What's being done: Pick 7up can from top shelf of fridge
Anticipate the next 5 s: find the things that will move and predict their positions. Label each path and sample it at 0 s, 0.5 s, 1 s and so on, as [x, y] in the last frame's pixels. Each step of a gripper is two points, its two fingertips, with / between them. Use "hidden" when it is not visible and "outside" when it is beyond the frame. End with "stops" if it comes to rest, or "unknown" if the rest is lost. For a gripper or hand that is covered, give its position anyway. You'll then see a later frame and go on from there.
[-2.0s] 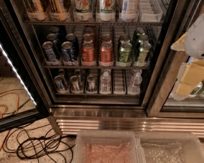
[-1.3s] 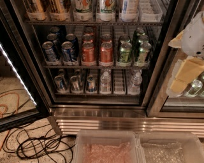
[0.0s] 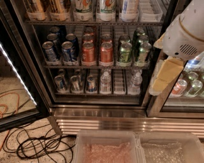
robot gripper with yellow fingers: [154, 93]/[155, 45] [128, 82]/[142, 42] [119, 79]/[138, 41] [102, 71]/[122, 39] [92, 63]/[113, 35] [91, 60]/[113, 33] [82, 57]/[107, 34] [83, 50]/[109, 31] [85, 44]/[111, 28] [87, 38]/[113, 24] [92, 32]/[118, 20]

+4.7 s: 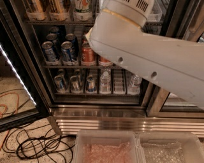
robot gripper with yellow fingers: [87, 37]/[114, 23] [94, 30]/[120, 19] [95, 26]/[122, 17] [92, 22]/[121, 15] [93, 18]/[121, 13] [96, 14]/[122, 11] [96, 11]/[122, 9] [94, 10]/[121, 8] [92, 9]/[120, 7] [91, 7]/[119, 6] [93, 5]/[119, 4]

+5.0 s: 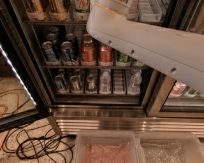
robot gripper with yellow fingers: [93, 5]/[119, 4] [94, 5]/[118, 4] [96, 4]/[117, 4] [98, 4]/[116, 4] [99, 3]/[115, 3] [99, 3]/[115, 3] [100, 2]/[116, 2] outside outside outside outside

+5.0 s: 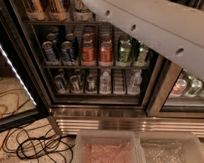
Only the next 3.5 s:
white 7up can: hidden hidden hidden [115, 27] [124, 41] [136, 63] [139, 72] [139, 82]
robot gripper with yellow fingers: outside outside outside [106, 15]/[129, 23] [115, 30]/[137, 41] [127, 53]/[147, 67] [131, 61]/[150, 76] [131, 72]/[149, 86]

